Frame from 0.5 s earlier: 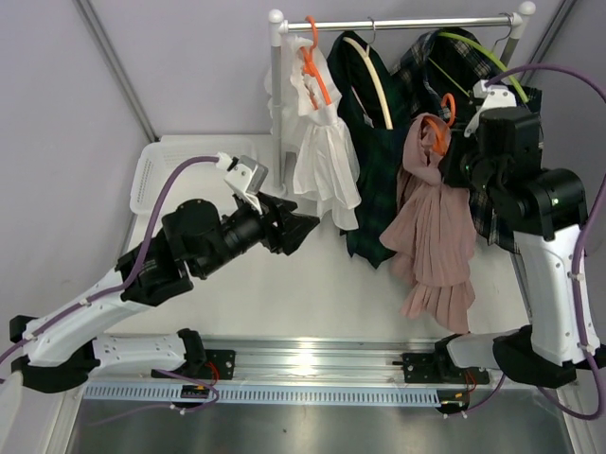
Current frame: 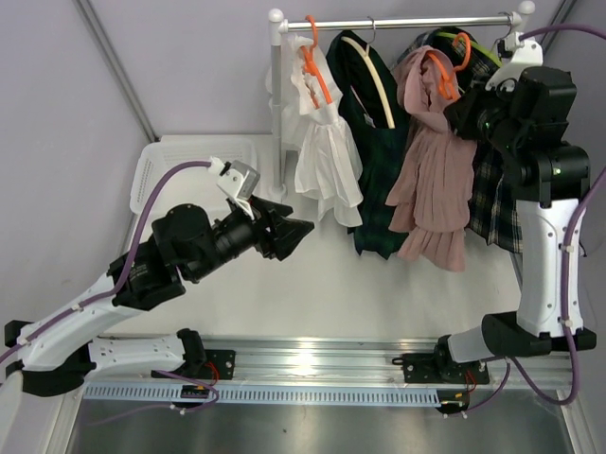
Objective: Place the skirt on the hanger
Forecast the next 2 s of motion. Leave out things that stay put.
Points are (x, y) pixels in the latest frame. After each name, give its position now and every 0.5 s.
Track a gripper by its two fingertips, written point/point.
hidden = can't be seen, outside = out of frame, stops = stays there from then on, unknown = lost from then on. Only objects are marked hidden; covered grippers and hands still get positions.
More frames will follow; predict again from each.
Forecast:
pink pleated skirt: (434, 159) (431, 128) (427, 122) (424, 123) (433, 128)
orange plastic hanger: (449, 72) (449, 40) (442, 43) (433, 49) (433, 52)
robot's right gripper: (448, 109)/(452, 109) (446, 74)/(450, 75) (440, 74)/(443, 75) (429, 85)/(433, 85) (427, 102)/(453, 106)

